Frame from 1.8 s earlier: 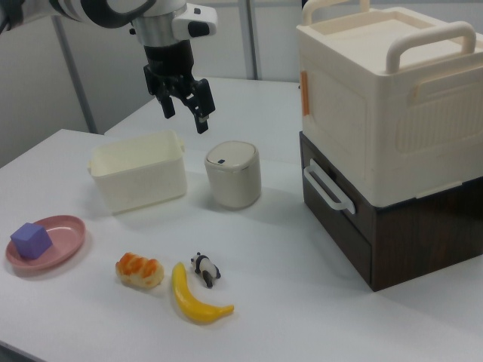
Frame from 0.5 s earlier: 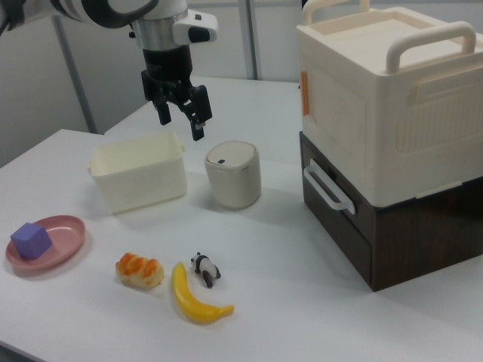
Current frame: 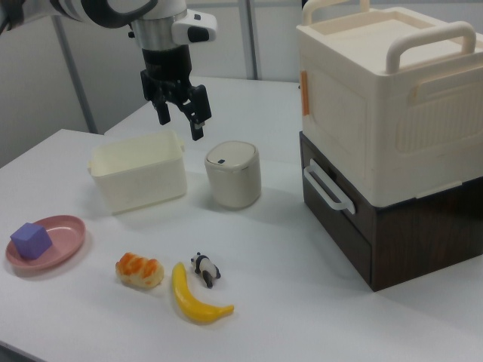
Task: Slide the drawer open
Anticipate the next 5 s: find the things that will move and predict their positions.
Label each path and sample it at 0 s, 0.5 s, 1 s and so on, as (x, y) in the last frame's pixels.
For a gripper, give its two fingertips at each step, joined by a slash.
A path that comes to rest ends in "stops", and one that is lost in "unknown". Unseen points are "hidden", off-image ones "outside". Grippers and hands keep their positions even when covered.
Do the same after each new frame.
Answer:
gripper: (198, 138)/(167, 124) (198, 138)/(168, 124) (210, 139)/(179, 127) (257, 152)/(217, 149) (305, 166)/(262, 176) (338, 177)/(297, 191) (340, 202)/(300, 215) (338, 203)/(299, 216) (319, 220)/(281, 230) (318, 202)/(280, 213) (307, 184)/(268, 194)

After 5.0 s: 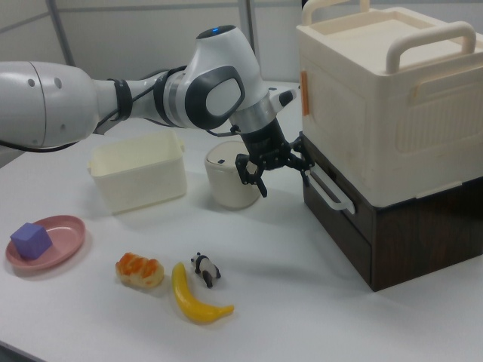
dark wooden drawer with white handle: (377, 177) (377, 177) (377, 177) (377, 177) (377, 177) (377, 177) (375, 178) (371, 180) (364, 182) (357, 185) (349, 187)
gripper: (307, 184)/(268, 195) (320, 183)/(281, 193) (334, 191)/(294, 201) (336, 197)/(297, 206) (339, 195)/(300, 205) (340, 202)/(302, 213) (334, 205)/(297, 215) (326, 201)/(290, 209) (309, 195)/(274, 201) (297, 194)/(263, 200) (289, 195)/(255, 202)

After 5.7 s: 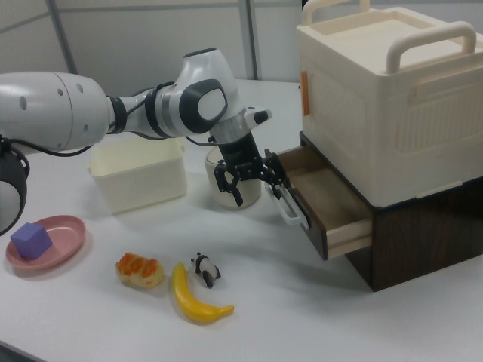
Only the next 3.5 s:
gripper: (278, 199)/(243, 204) (271, 187)/(237, 191) (265, 166)/(229, 166) (237, 153)/(203, 147) (215, 141)/(183, 131) (206, 139)/(177, 127) (209, 142)/(180, 129) (212, 143)/(184, 130)

